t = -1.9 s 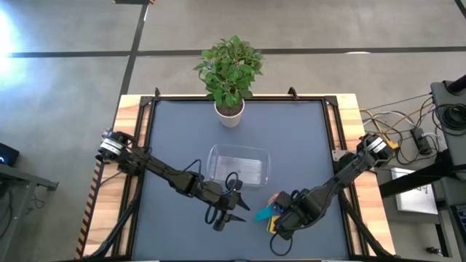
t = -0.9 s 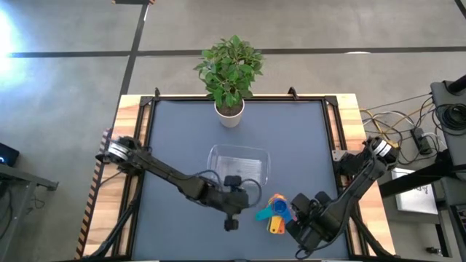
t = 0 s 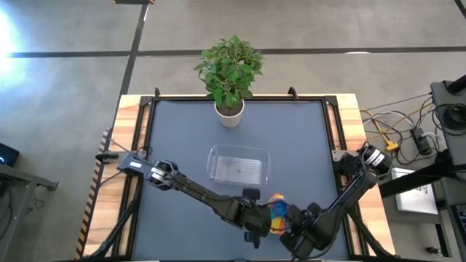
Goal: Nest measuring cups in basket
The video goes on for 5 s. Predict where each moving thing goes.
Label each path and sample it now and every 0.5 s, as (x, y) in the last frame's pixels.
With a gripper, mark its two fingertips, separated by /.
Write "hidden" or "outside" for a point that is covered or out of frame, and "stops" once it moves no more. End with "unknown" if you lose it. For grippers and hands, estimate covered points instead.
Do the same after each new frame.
robot's left gripper: (261, 214)/(261, 214) (261, 215)/(261, 215) (263, 216)/(263, 216) (263, 217)/(263, 217) (263, 217)/(263, 217) (265, 220)/(265, 220) (266, 221)/(266, 221) (271, 222)/(271, 222) (270, 219)/(270, 219) (265, 217)/(265, 217) (243, 204)/(243, 204)
robot's right gripper: (296, 225)/(296, 225) (294, 226)/(294, 226) (304, 212)/(304, 212) (296, 220)/(297, 220) (303, 212)/(303, 212) (295, 220)/(295, 220) (286, 220)/(286, 220) (282, 218)/(282, 218) (286, 216)/(286, 216) (284, 210)/(284, 210) (279, 212)/(279, 212)

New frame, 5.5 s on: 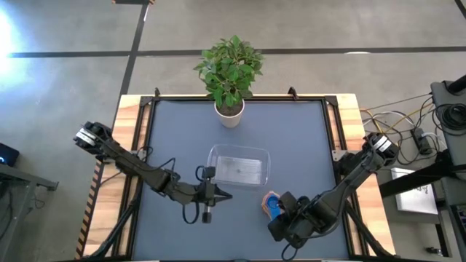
stack of colorful measuring cups: (275, 208) (275, 208) (275, 208) (275, 208) (275, 208) (273, 207) (270, 208) (267, 212) (264, 217) (252, 215) (238, 195)
robot's left gripper: (233, 196)/(233, 196) (232, 197)/(232, 197) (232, 197)/(232, 197) (232, 196)/(232, 196) (231, 196)/(231, 196) (231, 196)/(231, 196) (231, 197)/(231, 197) (231, 196)/(231, 196) (227, 195)/(227, 195) (214, 188)/(214, 188) (213, 187)/(213, 187)
robot's right gripper: (276, 221)/(281, 216) (272, 213)/(282, 205) (273, 209)/(284, 199) (274, 222)/(289, 212) (269, 224)/(286, 216) (271, 218)/(283, 213) (274, 219)/(280, 216) (274, 226)/(279, 222) (274, 228)/(279, 223) (265, 227)/(269, 221) (248, 206)/(251, 200)

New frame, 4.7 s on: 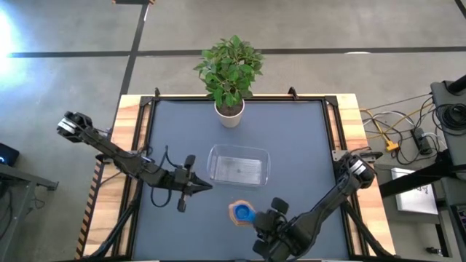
stack of colorful measuring cups: (245, 215) (232, 183) (236, 170) (239, 157) (236, 163) (235, 167) stops
robot's left gripper: (213, 187)/(213, 187) (212, 188)/(212, 188) (212, 188)/(212, 188) (213, 188)/(213, 188) (213, 186)/(213, 186) (213, 186)/(213, 186) (203, 157)/(203, 157) (183, 137)/(183, 137) (178, 133)/(178, 133) (180, 140)/(180, 140) (184, 142)/(184, 142)
robot's right gripper: (257, 223)/(260, 216) (245, 191)/(248, 184) (245, 171)/(247, 164) (249, 165)/(250, 159) (245, 169)/(246, 163) (245, 172)/(247, 158) (259, 157)/(260, 146) (294, 144)/(294, 139) (317, 137)/(317, 137) (301, 155)/(301, 155) (295, 153)/(295, 153)

